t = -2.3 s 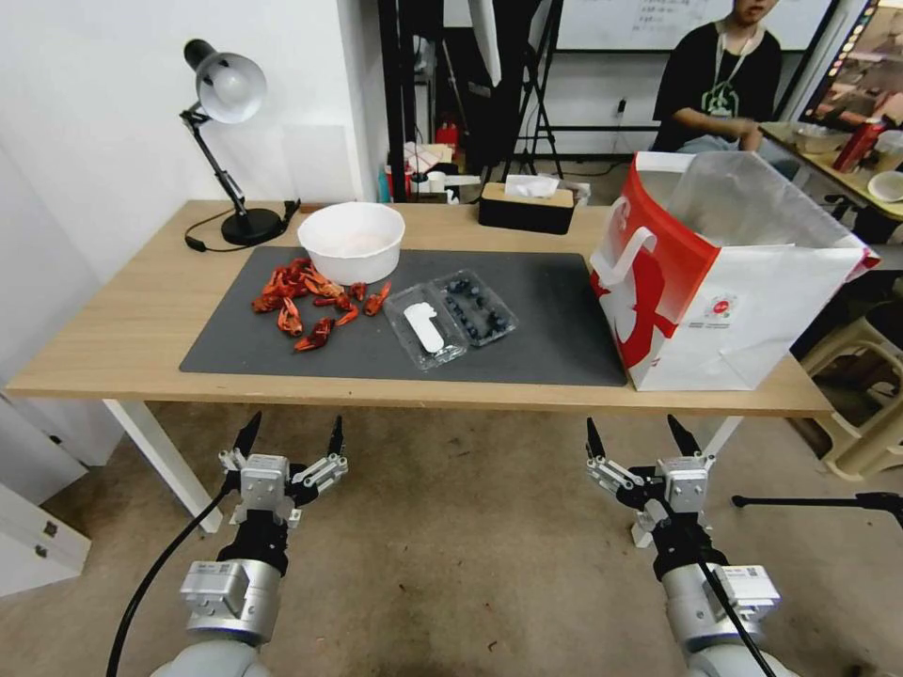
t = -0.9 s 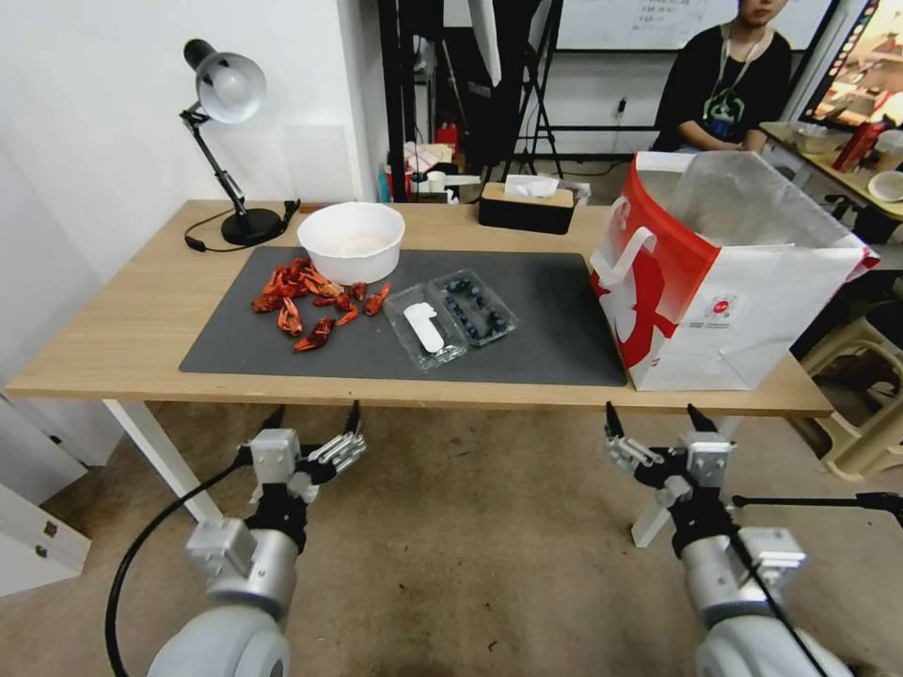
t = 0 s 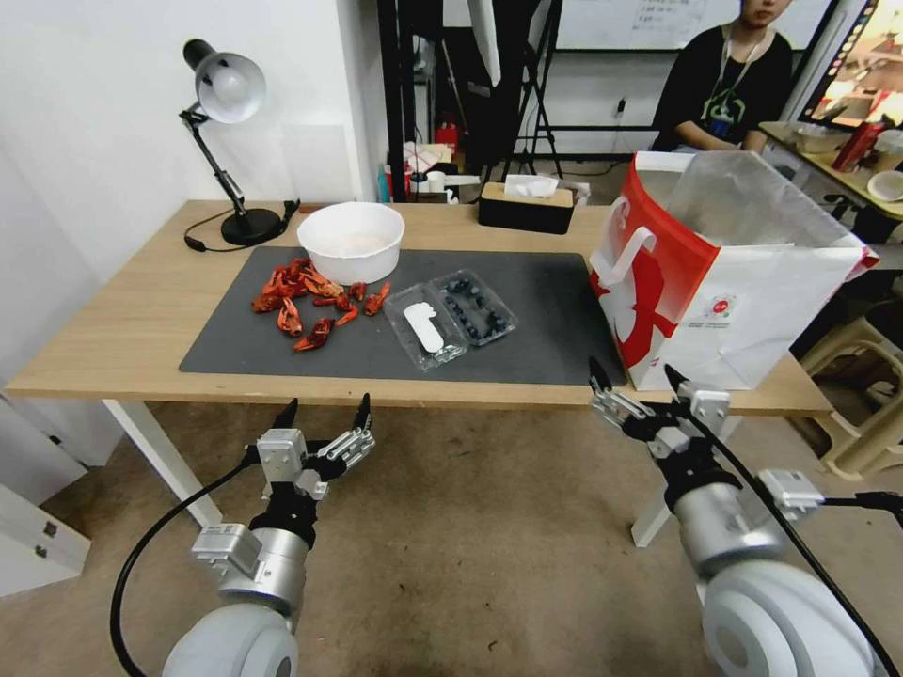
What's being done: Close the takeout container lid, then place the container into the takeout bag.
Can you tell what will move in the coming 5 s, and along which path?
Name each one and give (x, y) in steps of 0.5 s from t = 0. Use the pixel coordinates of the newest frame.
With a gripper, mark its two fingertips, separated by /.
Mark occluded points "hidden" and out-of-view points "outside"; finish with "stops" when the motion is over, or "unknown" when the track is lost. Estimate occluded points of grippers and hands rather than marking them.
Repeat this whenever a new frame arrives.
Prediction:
robot's left gripper: (301, 402)/(369, 397) (292, 400)/(361, 393) (278, 400)/(348, 390) (275, 404)/(344, 393) (275, 405)/(343, 393) (275, 404)/(343, 393) (276, 405)/(344, 393) (274, 405)/(342, 393) (276, 406)/(344, 395) stops
robot's right gripper: (669, 368)/(596, 362) (620, 335)/(560, 328) (567, 305)/(512, 299) (555, 314)/(502, 313) (558, 324)/(505, 323) (564, 330)/(509, 330) (566, 335)/(511, 333) (561, 338)/(505, 337) (598, 312)/(537, 308) (673, 325)/(593, 329) (661, 406)/(582, 408)

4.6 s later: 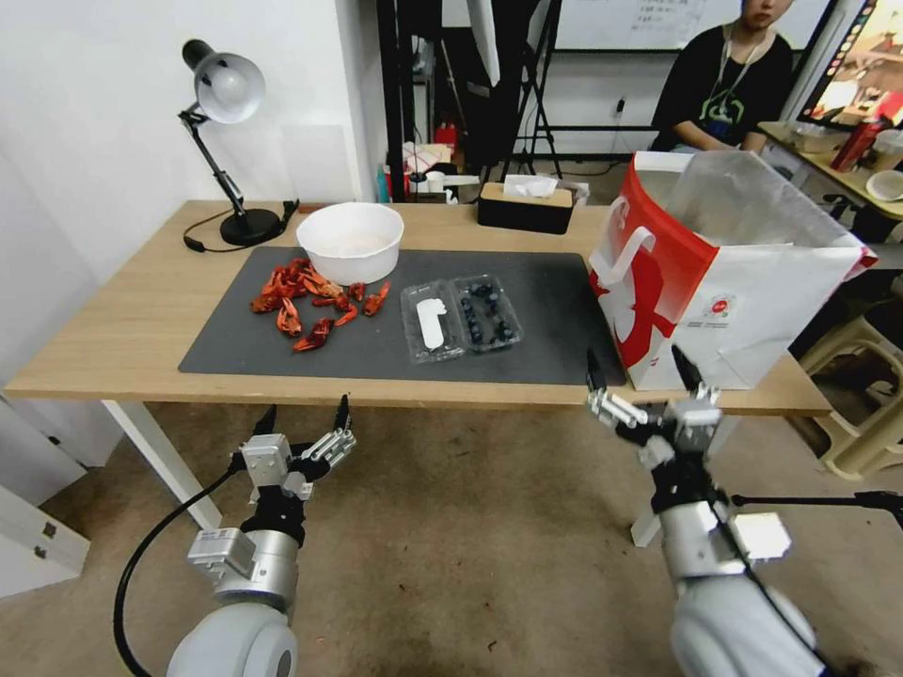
clear plastic blueberry container: (461, 317) (461, 317) (461, 317) (461, 317) (461, 317) (461, 317) (461, 316) (461, 309) (474, 306) (481, 305) (485, 303)
robot's left gripper: (279, 408)/(346, 398) (280, 409)/(347, 400) (293, 398)/(358, 390) (376, 383)/(419, 361) (457, 373)/(477, 328) (463, 365)/(478, 315) (453, 361)/(467, 312) (439, 345)/(462, 304) (441, 308)/(481, 285) (474, 305)/(506, 271) (491, 314)/(509, 275)
robot's right gripper: (672, 349)/(591, 354) (660, 408)/(581, 409) (660, 410)/(582, 409) (661, 418)/(584, 417) (676, 424)/(597, 420) (687, 423)/(606, 418) stops

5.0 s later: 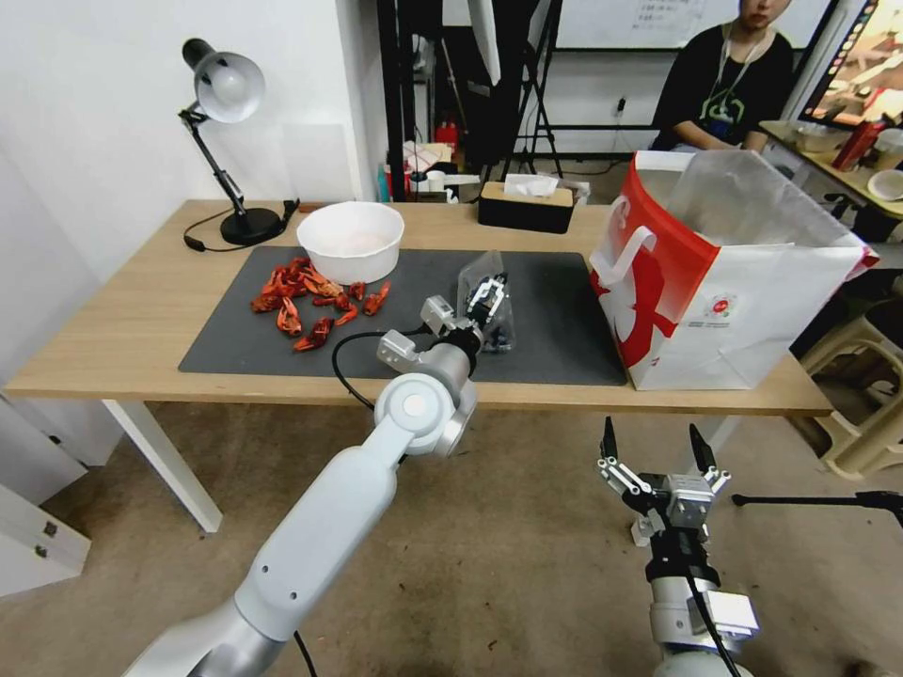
robot's left gripper: (491, 314)/(509, 275) (489, 314)/(499, 302) (502, 322)/(502, 322) (503, 323)/(503, 323) (502, 323)/(502, 323) (498, 323)/(498, 323) (496, 323)/(496, 323) (494, 324)/(494, 324) (484, 312)/(484, 311) (416, 302)/(445, 303) (341, 323)/(401, 330)
robot's right gripper: (690, 426)/(608, 420) (691, 416)/(610, 409) (691, 375)/(620, 358) (639, 352)/(589, 328) (569, 320)/(528, 295) (534, 312)/(494, 287) (518, 314)/(493, 299) (503, 313)/(501, 311) (504, 314)/(504, 314) stops

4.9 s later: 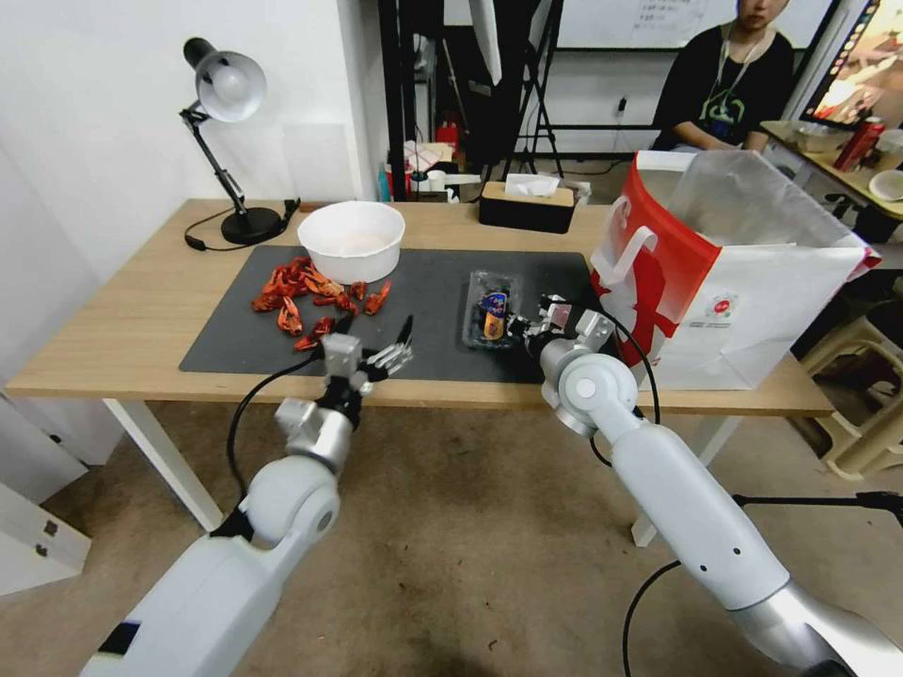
clear plastic blueberry container: (492, 310) (494, 310) (494, 310) (502, 274) (530, 210) (706, 140) hidden hidden hidden hidden hidden
robot's left gripper: (352, 314)/(409, 322) (298, 350)/(361, 354) (289, 387)/(352, 391) (281, 387)/(344, 392) (281, 386)/(345, 391) (284, 384)/(347, 390) (289, 383)/(353, 389) (287, 380)/(351, 387) (289, 382)/(353, 387) stops
robot's right gripper: (509, 315)/(508, 315) (509, 316)/(509, 316) (510, 316)/(510, 316) (510, 299)/(509, 299) (536, 221)/(535, 220) (754, 113)/(754, 113) (777, 201)/(764, 192) (795, 128)/(765, 90) (689, 210)/(613, 221) (698, 327)/(618, 332) (661, 408)/(588, 408)

